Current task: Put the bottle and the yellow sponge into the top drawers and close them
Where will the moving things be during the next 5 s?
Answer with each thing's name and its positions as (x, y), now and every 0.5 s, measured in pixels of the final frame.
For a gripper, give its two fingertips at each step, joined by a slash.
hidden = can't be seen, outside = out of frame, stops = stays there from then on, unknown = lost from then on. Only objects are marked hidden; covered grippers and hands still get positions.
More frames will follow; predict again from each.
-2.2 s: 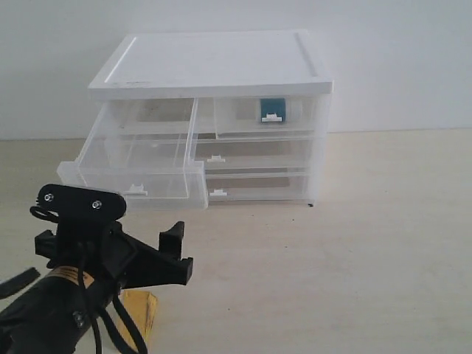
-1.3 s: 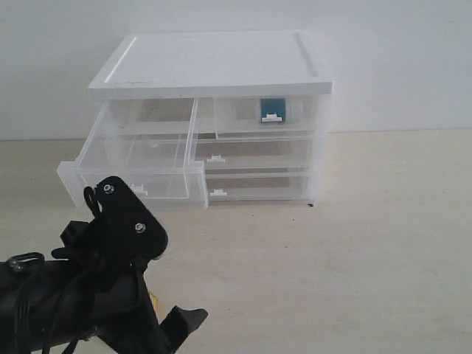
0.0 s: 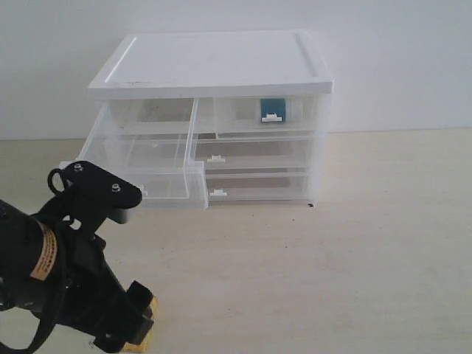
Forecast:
yellow wedge sponge: (137, 322) (137, 322) (137, 322) (137, 322) (135, 315) (139, 278) (134, 196) (121, 123) (142, 121) (150, 125) (157, 129)
robot's left gripper: (88, 282)/(147, 323) (118, 288)/(179, 319) (119, 290)/(178, 315) (124, 298)/(174, 317) (134, 294)/(158, 305) (140, 270)/(159, 295) (151, 160)/(157, 193) (131, 96)/(127, 127) (159, 114)/(153, 139) (166, 118)/(162, 141) (168, 108)/(160, 150)

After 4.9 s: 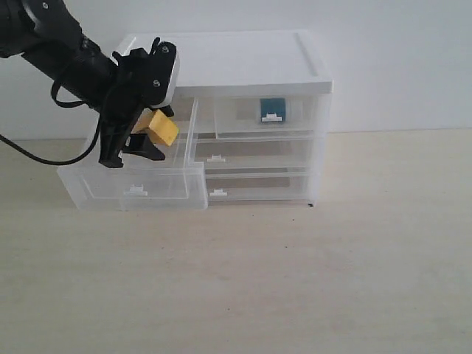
yellow wedge sponge: (156, 128) (159, 131) (159, 131) (159, 130) (160, 129) (161, 127) (163, 120) (166, 113) (168, 105) stops
small clear plastic drawer: (139, 153) (139, 153) (139, 153) (140, 153) (140, 152) (142, 150) (147, 141) (152, 132) (157, 121) stops
robot's left gripper: (169, 115)/(161, 155) (149, 30)/(148, 81) (131, 99)/(128, 130) (133, 133)/(124, 167) (142, 154)/(133, 186) (143, 175)/(140, 184) (149, 159)/(149, 162) (152, 149)/(152, 152) (155, 125)/(155, 128) (152, 107)/(154, 130) (151, 122)/(151, 126)

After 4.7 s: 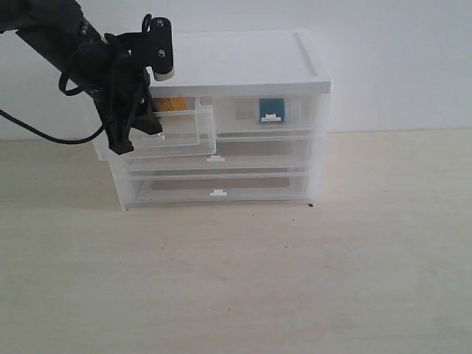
small clear plastic drawer: (157, 119) (157, 118) (156, 116) (156, 115) (156, 115) (158, 115) (158, 115) (160, 113) stops
robot's left gripper: (153, 118)/(153, 127) (148, 121)/(149, 126) (147, 119)/(148, 124) (143, 112)/(143, 117) (141, 106)/(142, 117) (107, 62)/(109, 104) (101, 92)/(101, 99) (147, 113)/(147, 116) (150, 110)/(150, 112) (61, 42)/(64, 43) outside

